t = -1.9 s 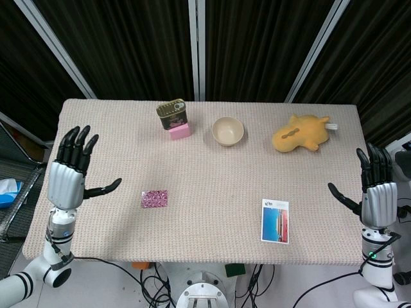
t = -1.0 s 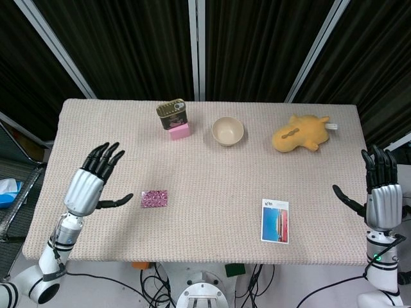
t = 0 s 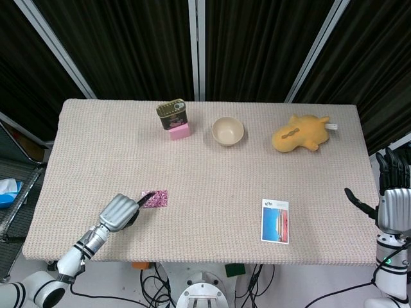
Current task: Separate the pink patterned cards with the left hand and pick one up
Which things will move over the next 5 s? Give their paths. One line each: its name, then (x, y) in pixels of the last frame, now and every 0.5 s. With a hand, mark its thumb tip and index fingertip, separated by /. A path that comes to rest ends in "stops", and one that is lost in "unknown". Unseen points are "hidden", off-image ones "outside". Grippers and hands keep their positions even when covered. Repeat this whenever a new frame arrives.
pink patterned card: (154, 199) (154, 199) (143, 192) (128, 187) (125, 187) stops
pink patterned card: hidden hidden (152, 197) (152, 197) (152, 197) (152, 197) (152, 198) (155, 210) (162, 219) stops
left robot hand: (138, 211)/(154, 193) (142, 214)/(155, 200) (132, 207)/(145, 192) (119, 202)/(131, 187) (117, 203)/(129, 190) (127, 206)/(139, 192) (134, 208)/(148, 193) (136, 219)/(150, 205) (141, 228)/(155, 216) (137, 212)/(145, 190) (149, 210)/(147, 183)

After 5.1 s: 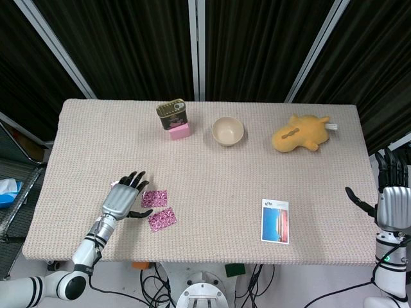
pink patterned card: (154, 199) (154, 199) (154, 199) (153, 198) (153, 199) (151, 195) (140, 189) (127, 190) stops
left robot hand: (152, 210)/(148, 182) (153, 209)/(150, 182) (154, 209)/(151, 185) (151, 207)/(152, 187) (150, 206)/(152, 187) (148, 203)/(148, 184) (137, 198)/(136, 179) (124, 198)/(123, 180) (119, 197)/(119, 178) stops
right robot hand: (347, 188)/(377, 153) (348, 187)/(378, 153) (347, 187)/(375, 154) (346, 187)/(374, 155) (346, 188)/(374, 155) (345, 187)/(373, 155) (345, 187)/(372, 155) (345, 187)/(372, 155) (343, 188)/(370, 155) stops

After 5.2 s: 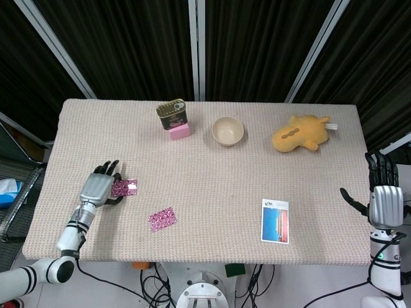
left robot hand: (122, 196)/(120, 178) (122, 196)/(121, 176) (131, 204)/(132, 181) (145, 220)/(144, 195) (156, 230)/(155, 202) (160, 231)/(160, 201) (157, 228)/(158, 199) (155, 227)/(157, 199) (156, 227)/(160, 202) (155, 224)/(161, 204) (152, 223)/(159, 204)

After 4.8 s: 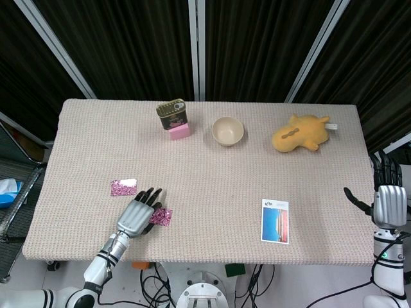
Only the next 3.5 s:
pink patterned card: (159, 216) (157, 215) (131, 198) (122, 190) stops
left robot hand: (153, 223)/(161, 205) (151, 222)/(157, 203) (126, 207)/(130, 187) (118, 199)/(120, 181) (118, 196)/(121, 178) (119, 196)/(122, 178) (118, 196)/(121, 175) (116, 194)/(120, 169)

